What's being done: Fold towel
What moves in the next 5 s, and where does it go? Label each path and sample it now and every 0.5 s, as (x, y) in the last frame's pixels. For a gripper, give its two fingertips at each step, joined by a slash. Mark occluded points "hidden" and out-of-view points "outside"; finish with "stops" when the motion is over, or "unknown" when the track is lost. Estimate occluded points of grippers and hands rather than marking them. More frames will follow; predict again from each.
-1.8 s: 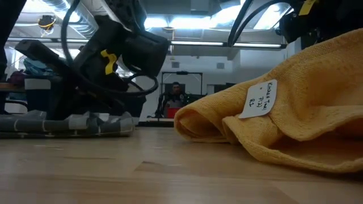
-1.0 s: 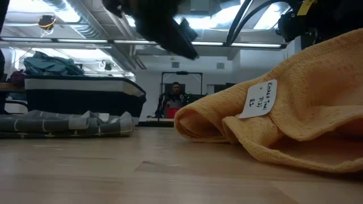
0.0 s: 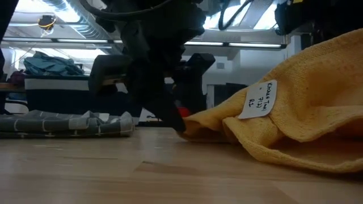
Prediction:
yellow towel: (296, 111) (281, 104) (254, 98) (179, 92) (93, 75) (41, 69) (45, 68) (77, 65) (108, 114) stops
robot's left gripper: (203, 121)/(183, 129) (189, 112)/(188, 112) outside outside outside outside outside outside outside (139, 32)/(123, 20) (216, 76)/(219, 65)
robot's right gripper: (354, 79)/(347, 82) (350, 72)/(344, 76) outside outside outside outside outside/(362, 74) outside/(362, 74) outside/(360, 74) (328, 60)/(327, 71) (283, 60)/(286, 68)

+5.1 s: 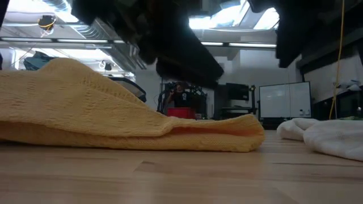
yellow towel: (108, 114) (108, 114) (108, 115) (107, 116) (108, 113) (121, 79) (93, 63) (64, 68) (68, 71) (72, 73) (76, 73)
robot's left gripper: (216, 87)/(220, 75) (217, 102)/(218, 90) (198, 123)/(189, 119) (182, 144)/(173, 153) (184, 118)/(184, 118) outside outside outside outside outside outside
robot's right gripper: (277, 60)/(282, 68) (236, 42)/(245, 53) (203, 10)/(213, 27) (196, 0)/(207, 19) (196, 8)/(207, 26) (195, 11)/(206, 27) (196, 12)/(206, 26) (185, 9)/(196, 22) outside/(138, 10) outside/(110, 4) outside

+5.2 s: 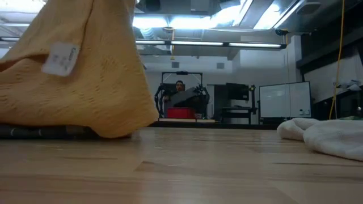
yellow towel: (78, 73) (81, 73) (80, 73) (79, 73) (79, 72) (79, 71) (78, 67) (78, 66) (89, 65) (100, 65) (126, 63)
robot's right gripper: outside outside/(110, 17) outside/(99, 14) (78, 26)/(94, 43) (80, 26)/(95, 42) (82, 23)/(96, 40) (83, 21)/(97, 38) (84, 20)/(95, 35) (88, 20)/(89, 22) outside outside

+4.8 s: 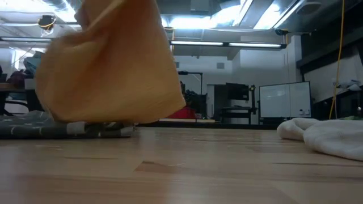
yellow towel: (112, 63) (147, 61) (181, 62) (170, 65) (179, 70) (187, 75) (192, 78) (191, 78) (185, 77) (177, 76) (174, 75)
robot's left gripper: outside outside outside outside outside outside (110, 47)/(102, 48) outside (194, 8)/(195, 3) (207, 69)/(214, 67) (205, 85)/(216, 83)

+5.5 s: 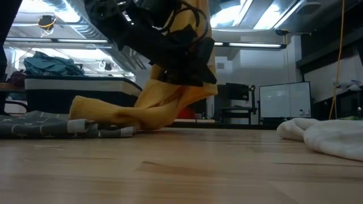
yellow towel: (170, 74) (180, 71) (179, 71) (155, 62) (147, 59) (165, 60) (179, 61) (196, 61) (218, 61) (225, 61) (207, 62)
robot's left gripper: (208, 85)/(216, 83) (219, 83)/(220, 83) (212, 22)/(212, 22) outside outside outside outside outside outside outside outside

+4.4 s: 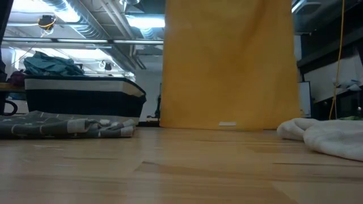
yellow towel: (230, 61) (207, 62) (209, 62) (212, 62) (222, 62) (234, 61) (239, 61) (229, 61) (215, 62) (219, 60) (238, 56)

